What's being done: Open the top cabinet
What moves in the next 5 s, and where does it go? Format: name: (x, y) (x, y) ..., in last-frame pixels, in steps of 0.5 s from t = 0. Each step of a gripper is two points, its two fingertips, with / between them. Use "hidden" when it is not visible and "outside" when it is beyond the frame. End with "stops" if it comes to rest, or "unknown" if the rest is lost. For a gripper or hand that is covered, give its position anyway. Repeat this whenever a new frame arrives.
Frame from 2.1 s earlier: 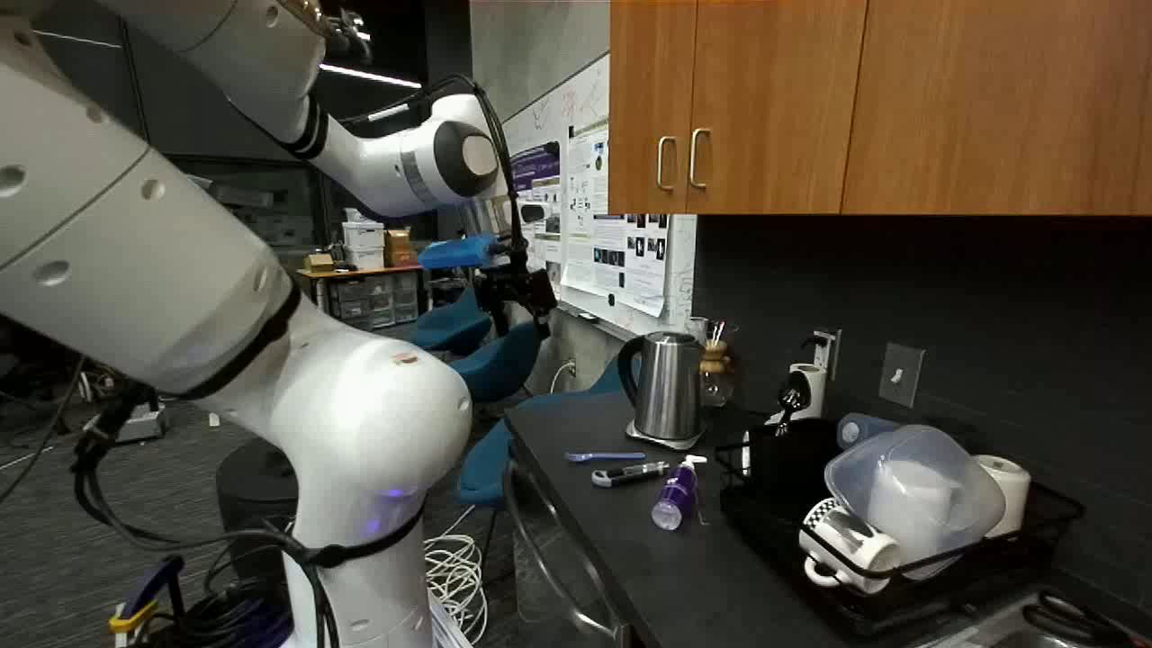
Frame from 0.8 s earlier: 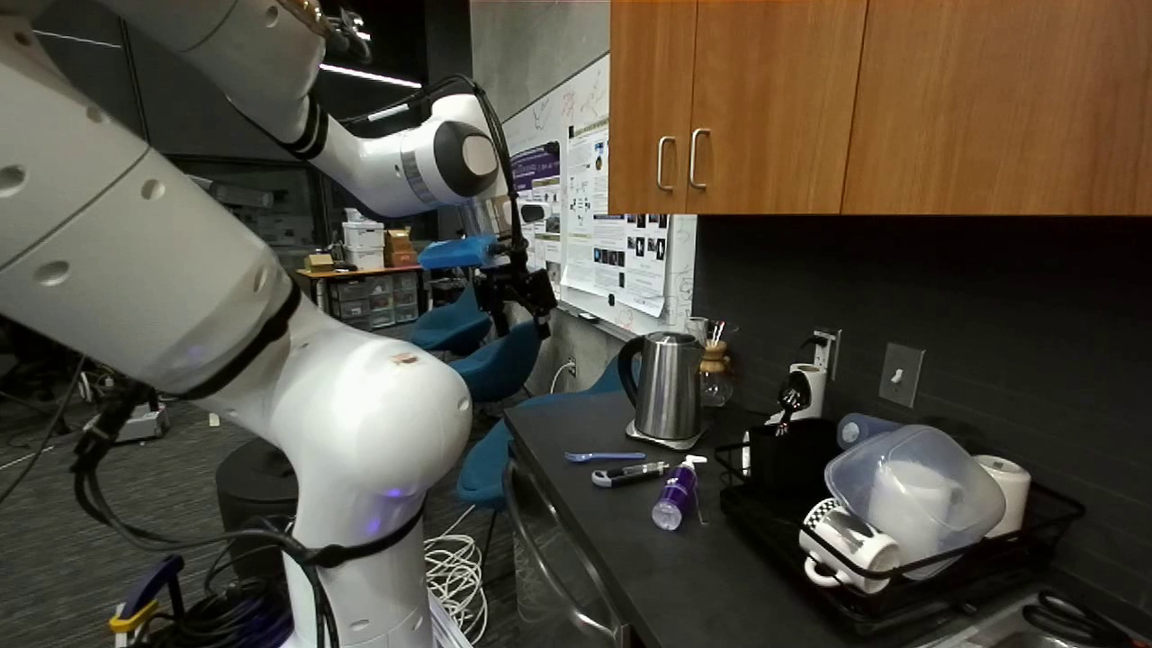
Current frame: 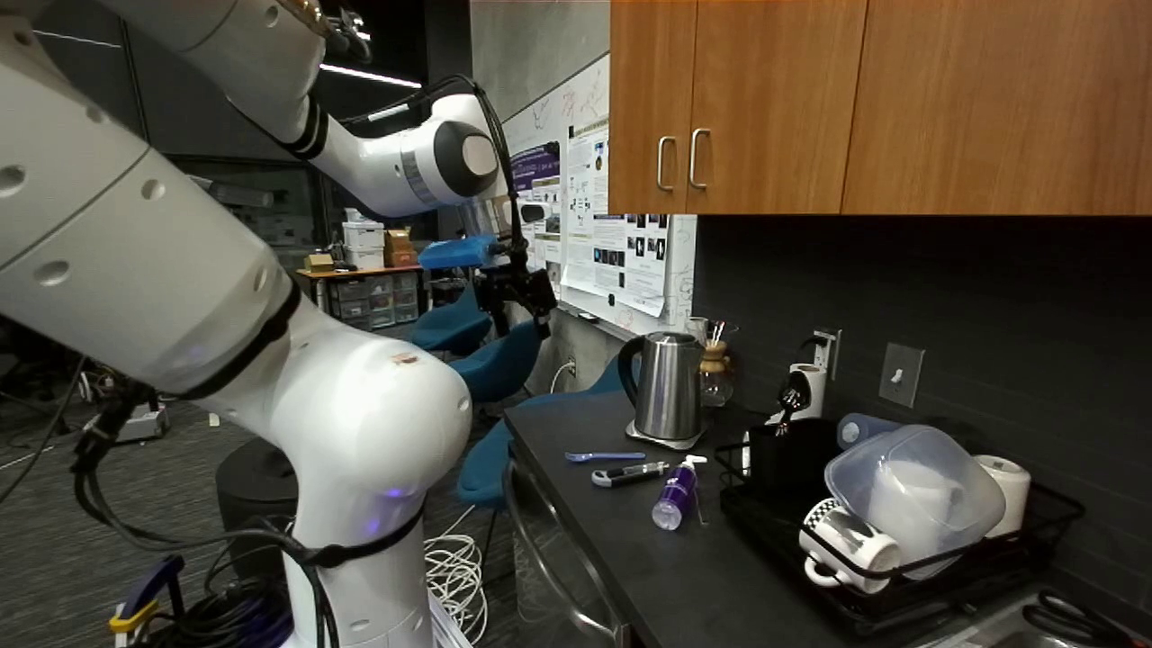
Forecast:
gripper: (545, 340)/(507, 337) (553, 335)/(515, 333) (570, 313)/(535, 317) (581, 277)/(553, 291) (581, 231)/(562, 253) (600, 198)/(586, 224) (637, 213)/(625, 236) (633, 208)/(625, 231) stops

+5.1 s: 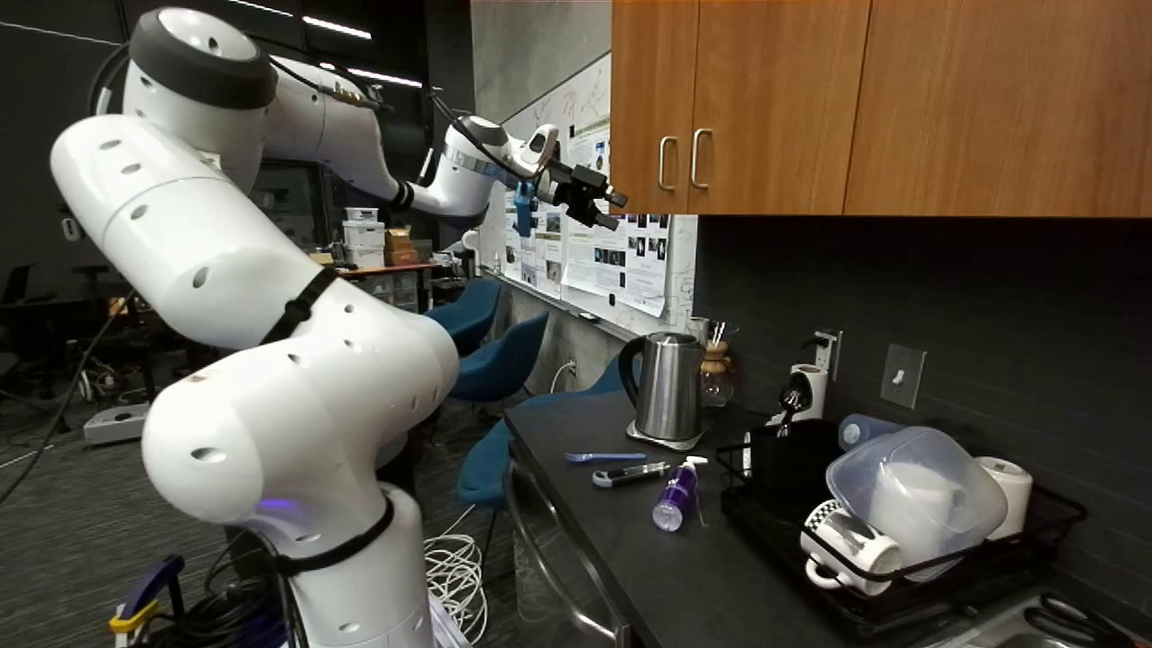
gripper: (627, 203)/(618, 225) (627, 203)/(618, 225) (628, 201)/(620, 224) (651, 198)/(642, 222) (708, 193)/(691, 219) (728, 168)/(703, 197) (720, 151)/(694, 182) (708, 146)/(682, 177) (701, 146)/(674, 174) (711, 144)/(684, 173) (722, 149)/(694, 176)

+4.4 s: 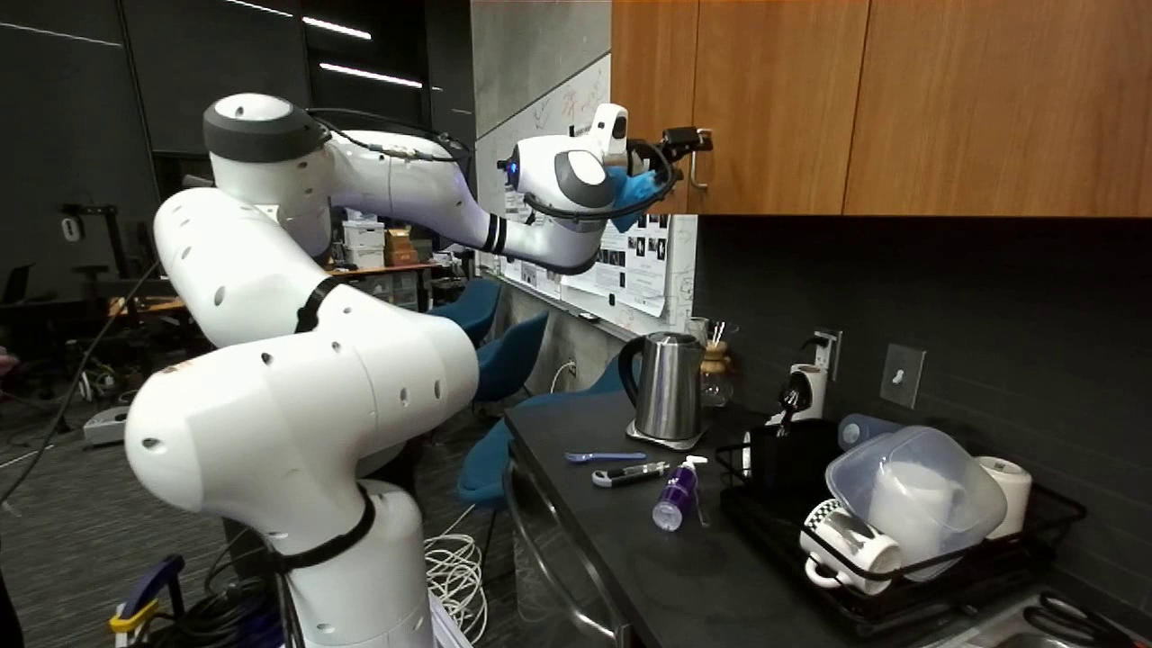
gripper: (709, 144)/(682, 173) (719, 149)/(692, 177) (719, 153)/(696, 176) (712, 157)/(703, 166) (712, 157)/(704, 164) (711, 161)/(703, 168) (704, 172)/(697, 177) (703, 172)/(696, 177) (698, 172)/(691, 177) (687, 172)/(680, 177) (683, 171)/(676, 176)

